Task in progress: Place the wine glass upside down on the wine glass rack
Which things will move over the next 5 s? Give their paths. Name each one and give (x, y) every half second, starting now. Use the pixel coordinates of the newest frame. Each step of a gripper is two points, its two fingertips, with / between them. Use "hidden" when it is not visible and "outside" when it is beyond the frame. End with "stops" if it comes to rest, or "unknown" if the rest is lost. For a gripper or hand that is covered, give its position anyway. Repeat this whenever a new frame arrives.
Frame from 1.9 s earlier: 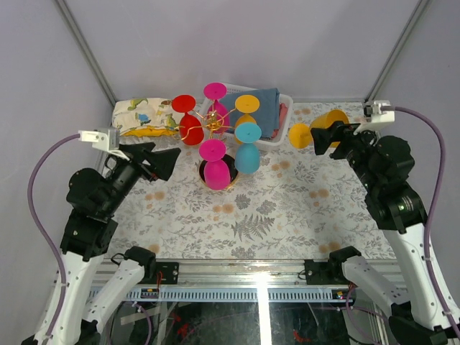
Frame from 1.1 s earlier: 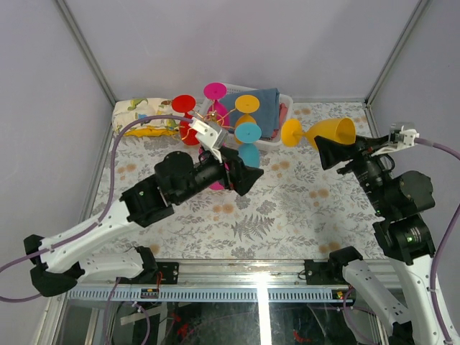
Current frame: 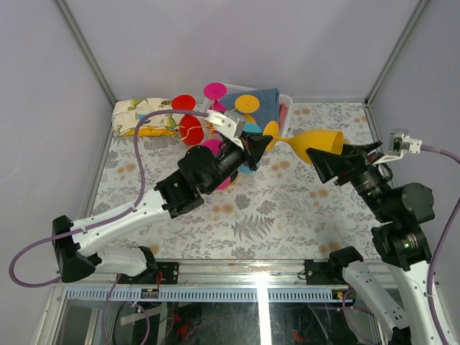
yellow wine glass: (309, 143) (293, 154) (259, 174) (244, 203) (239, 224) (237, 237) (236, 242) (234, 240) (229, 237) (224, 233) (219, 225)
robot's left gripper: (268, 132)/(269, 133) (258, 131)/(258, 131) (227, 148)/(227, 149) (219, 178)/(219, 178) (223, 192)/(223, 192) (228, 203)/(228, 203) (230, 205)/(230, 205) (232, 204)/(232, 204) (231, 200)/(232, 205) (211, 178)/(219, 193) (192, 182)/(207, 195)
robot's right gripper: (309, 146)/(323, 140) (313, 153)/(333, 144) (312, 160)/(338, 147) (282, 167)/(301, 155) (252, 191)/(267, 170) (246, 203)/(254, 176) (240, 205)/(241, 187) (234, 208)/(234, 198) (233, 205)/(233, 205) (234, 198)/(234, 198) (230, 184)/(230, 184)

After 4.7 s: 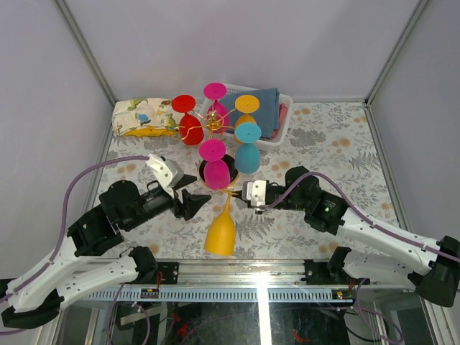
yellow wine glass: (221, 229) (218, 221) (214, 214) (211, 208) (211, 208) (211, 209) (211, 209) (205, 206) (194, 195) (180, 178) (166, 162)
robot's left gripper: (199, 179)/(212, 195) (194, 181)/(209, 193) (215, 185)/(225, 194) (225, 186)/(228, 189) (222, 185)/(228, 192) (223, 188)/(227, 192) (225, 189)/(226, 190) (215, 188)/(216, 188) (205, 175)/(206, 175) (171, 139)/(172, 139) (163, 133)/(164, 134)
robot's right gripper: (232, 194)/(232, 194) (229, 176)/(229, 176) (228, 174)/(228, 174) (226, 179)/(226, 179) (227, 179)/(227, 179) (227, 179)/(227, 179) (227, 180)/(227, 180) (226, 184)/(230, 171) (237, 194)/(246, 175) (242, 202)/(251, 181) (251, 207)/(265, 186)

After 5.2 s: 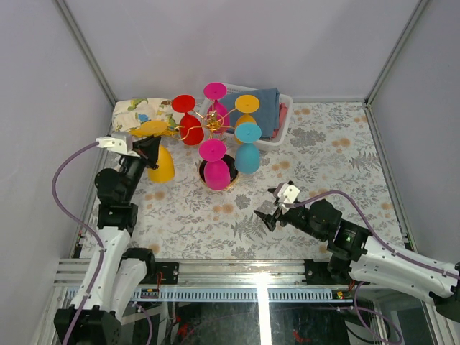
yellow wine glass: (159, 154) (169, 148) (174, 149) (180, 147) (189, 148) (194, 150) (194, 154) (194, 157) (196, 162) (199, 167) (199, 172)
red wine glass: (188, 121) (188, 121) (188, 122) (189, 122) (190, 124) (189, 128) (186, 132) (183, 136) (181, 140) (178, 144) (178, 145)
pink wine glass: (216, 166) (216, 166) (218, 166) (220, 166) (226, 166) (232, 166) (233, 167) stops
pink wine glass: (217, 109) (217, 109) (216, 109) (216, 109) (215, 110) (211, 112) (207, 113) (202, 115) (197, 118) (194, 121) (194, 121)
blue wine glass: (247, 149) (247, 149) (250, 148) (251, 148) (255, 145) (256, 142) (255, 141) (254, 140) (252, 138) stops
yellow wine glass: (246, 120) (246, 120) (247, 119) (247, 119) (246, 118) (244, 116) (240, 116) (236, 116) (231, 116) (228, 116) (228, 118)
robot's left gripper: (156, 134)/(157, 134) (167, 129)/(167, 129) (173, 131)/(174, 132) (180, 128)/(180, 129) (190, 130)/(190, 130) (197, 133)/(198, 134) (199, 138)/(199, 139) (196, 141)/(196, 142) (196, 146)/(197, 147) (201, 152)/(201, 153) (198, 158)/(199, 161)

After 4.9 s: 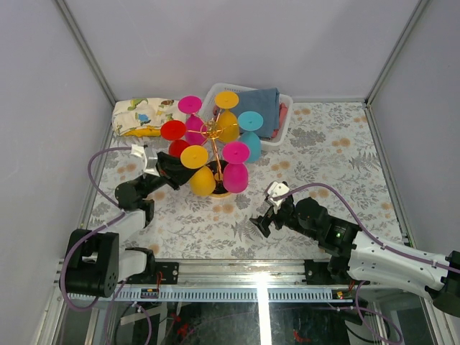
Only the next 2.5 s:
robot's left gripper: (198, 157)/(199, 160) (194, 154)/(199, 162) (177, 152)/(192, 167) (157, 153)/(177, 161) (134, 168)/(160, 166) (136, 172)/(161, 171)
robot's right gripper: (250, 218)/(265, 196) (251, 219)/(267, 197) (254, 217)/(271, 196) (263, 206)/(284, 190) (292, 189)/(319, 183) (329, 181)/(359, 185)

